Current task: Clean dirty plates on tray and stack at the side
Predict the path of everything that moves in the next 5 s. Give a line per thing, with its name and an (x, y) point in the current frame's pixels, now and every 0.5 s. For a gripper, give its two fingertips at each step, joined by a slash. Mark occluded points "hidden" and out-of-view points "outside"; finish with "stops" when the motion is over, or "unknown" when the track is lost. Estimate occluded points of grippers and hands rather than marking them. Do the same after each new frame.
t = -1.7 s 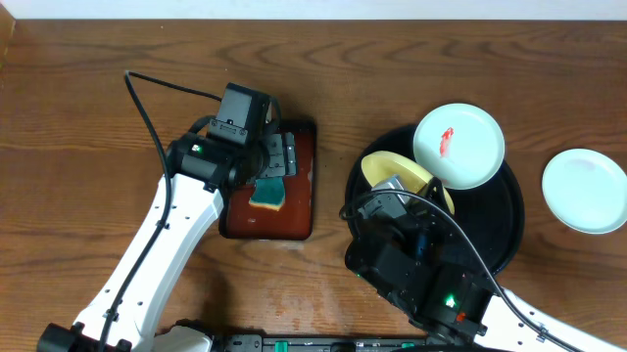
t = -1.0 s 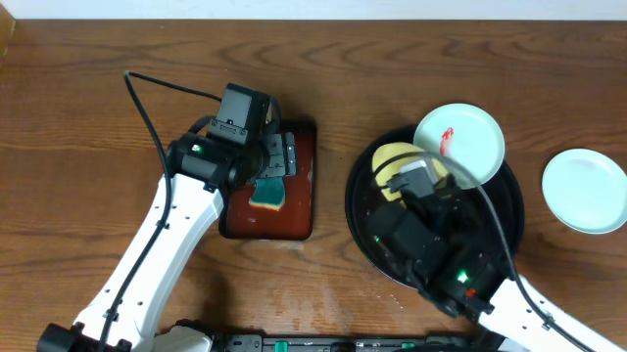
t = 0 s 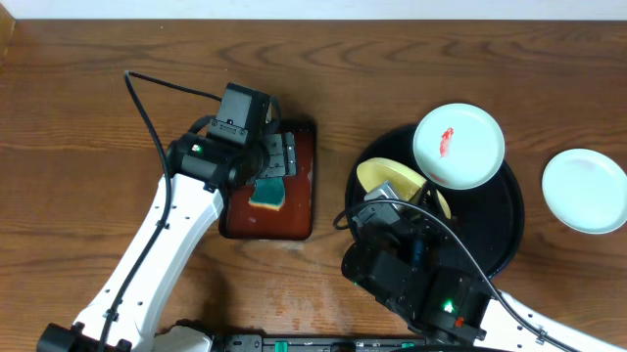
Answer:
yellow plate: (404, 191) (419, 187) (512, 168) (580, 176) (586, 190) stops
pale green plate: (458, 146) (458, 146) (458, 146) (458, 146) (458, 147) (458, 151) (458, 154) (451, 168) (438, 190) (425, 211) (420, 220)
robot's left gripper: (252, 155)/(293, 152) (252, 155)/(293, 152) (252, 155)/(293, 152) (252, 155)/(293, 152) (252, 155)/(293, 152) (252, 155)/(293, 152) (252, 155)/(293, 152) (252, 155)/(293, 152) (252, 157)/(292, 154) (256, 175)/(291, 173) (269, 186)/(272, 186)
robot's right gripper: (429, 185)/(429, 185) (454, 181)/(454, 181) (561, 179)/(561, 179) (614, 216)/(618, 227) (538, 141)/(553, 151) (492, 139)/(512, 142) (500, 154)/(500, 154) (482, 198)/(482, 198) (463, 218)/(477, 218) (448, 189)/(464, 189) (445, 201)/(458, 202)

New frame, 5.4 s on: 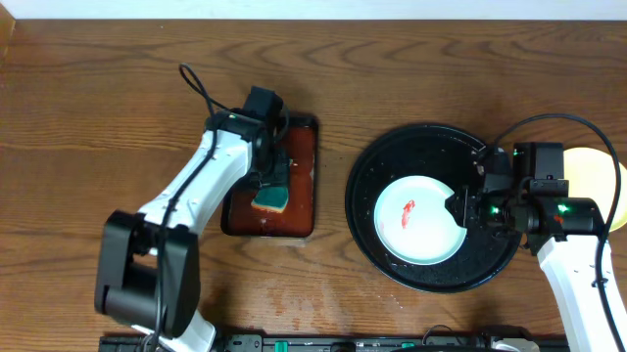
pale green plate: (420, 220) (420, 220) (420, 220) (420, 220) (420, 220) (418, 218) (414, 216) (410, 214) (406, 211) stops
green and yellow sponge: (272, 189) (272, 188) (272, 189) (276, 186) (293, 163) (373, 169) (404, 203) (391, 207) (410, 199) (405, 209) (390, 198)
robot's left gripper: (257, 180)/(282, 179) (271, 175)/(273, 175) (258, 177)/(279, 177) (272, 192)/(274, 192) (284, 159)/(286, 159) (374, 168)/(376, 169) (403, 212)/(405, 213) (382, 214)/(385, 214) (405, 197)/(407, 197) (412, 222)/(414, 222) (368, 192)/(370, 192)
robot's right gripper: (447, 203)/(460, 204) (453, 210)/(466, 213) (454, 209)/(466, 212) (467, 205)/(479, 209) (463, 211)/(478, 216) (459, 227)/(459, 227) (453, 221)/(453, 221) (452, 220)/(452, 220) (446, 219)/(446, 219) stops

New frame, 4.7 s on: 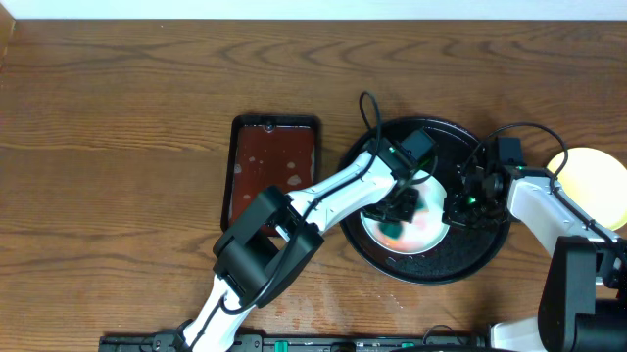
pale green plate: (405, 211) (403, 205) (402, 205) (402, 205) (401, 207) (401, 207) (401, 207) (400, 208) (399, 208) (417, 191) (424, 181)
green and yellow sponge: (400, 214) (384, 187) (412, 193) (416, 201) (398, 200) (396, 209) (384, 214) (329, 198) (274, 182) stops
robot's left gripper: (389, 219)/(392, 219) (380, 184)/(382, 185) (413, 198)/(415, 199) (409, 205)/(411, 205) (369, 193)/(371, 194) (408, 223)/(410, 224) (376, 207)/(378, 207) (318, 153)/(321, 153) (269, 174)/(281, 174) (255, 163)/(284, 163) (246, 165)/(287, 163)
robot's right gripper: (445, 219)/(445, 219) (442, 219)/(442, 219) (442, 218)/(442, 218) (442, 218)/(442, 218) (441, 217)/(441, 217) (441, 217)/(441, 217) (441, 217)/(441, 217) (441, 215)/(441, 215) (439, 207)/(439, 207) (479, 185)/(479, 185) (462, 178)/(462, 178)

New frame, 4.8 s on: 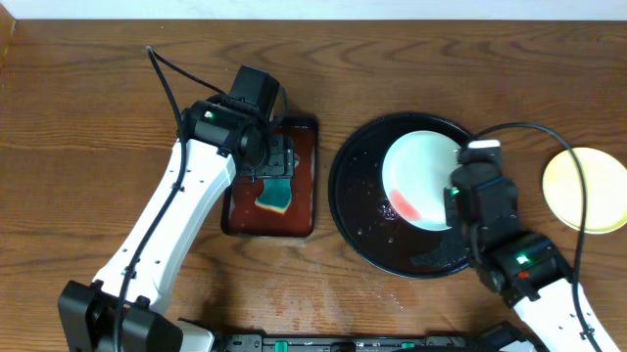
pale green plate: (428, 181) (418, 182) (409, 183) (403, 180) (403, 179) (403, 179) (403, 179) (403, 178) (419, 180) (519, 170) (582, 182)
robot's right gripper: (474, 177)/(474, 177) (439, 182)/(439, 182) (427, 181)/(427, 181) (426, 173)/(426, 173) (426, 173)/(426, 173) (426, 173)/(426, 173) (426, 173)/(426, 173) (426, 173)/(426, 173) (451, 165)/(451, 165) (567, 180)/(567, 180) outside

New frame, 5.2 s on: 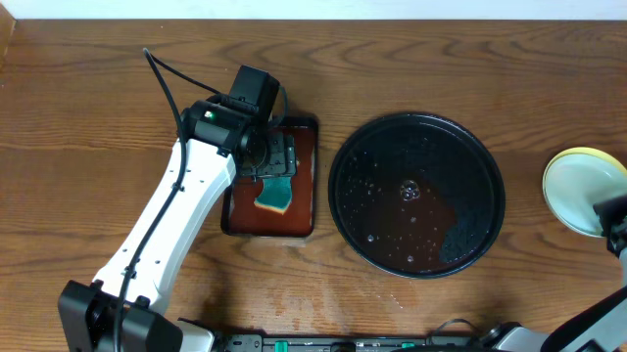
robot's left gripper: (246, 166)/(288, 163) (246, 166)/(288, 163) (246, 166)/(288, 163) (246, 166)/(288, 163) (246, 166)/(288, 163) (246, 166)/(288, 163) (241, 154)/(284, 151) (189, 146)/(233, 138) (163, 194)/(203, 185) (172, 205)/(209, 195) (172, 205)/(209, 195)
robot's right gripper: (613, 205)/(623, 228) (478, 146)/(517, 146) (439, 172)/(480, 160) (423, 202)/(473, 183) (424, 213)/(474, 194) stops

